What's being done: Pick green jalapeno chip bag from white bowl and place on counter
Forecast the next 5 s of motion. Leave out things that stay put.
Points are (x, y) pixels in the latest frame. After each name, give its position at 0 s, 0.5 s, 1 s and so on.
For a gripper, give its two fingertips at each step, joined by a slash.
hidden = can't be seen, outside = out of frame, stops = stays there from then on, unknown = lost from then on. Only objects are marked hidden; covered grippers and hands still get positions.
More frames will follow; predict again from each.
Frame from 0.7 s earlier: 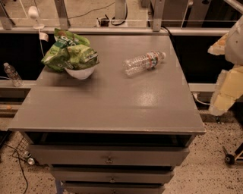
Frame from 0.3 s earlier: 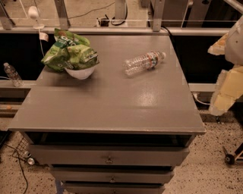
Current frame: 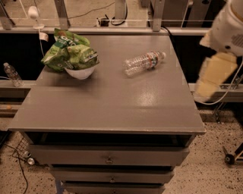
robot gripper: (200, 99)/(200, 43) (169, 82)/(179, 34) (156, 76)/(170, 31) (143, 76)/(157, 32) (114, 79)/(124, 38) (94, 78)/(104, 38) (79, 78)/(88, 39) (69, 79)/(77, 40) (66, 80)/(73, 41) (67, 78)/(73, 40) (71, 74)/(75, 46)

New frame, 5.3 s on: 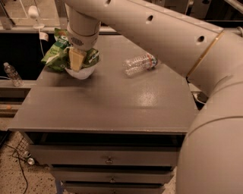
green jalapeno chip bag: (76, 56) (75, 55) (76, 50) (80, 43) (83, 51) (84, 65) (82, 79) (78, 85) (75, 92) (75, 96) (75, 100)
robot gripper: (75, 71)/(77, 51) (81, 65)/(81, 57) (84, 58)/(84, 52) (89, 51)/(88, 44) (93, 59)/(92, 51) (95, 71)/(93, 63) (94, 83)/(92, 75) (91, 89)/(89, 80) (87, 95)/(86, 86) (89, 99)/(83, 81) (95, 109)/(79, 67)

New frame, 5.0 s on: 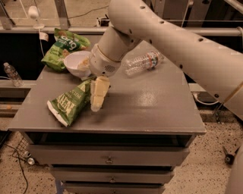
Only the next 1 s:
robot gripper: (95, 109)/(79, 67) (105, 106)/(89, 63) (115, 103)/(100, 58)

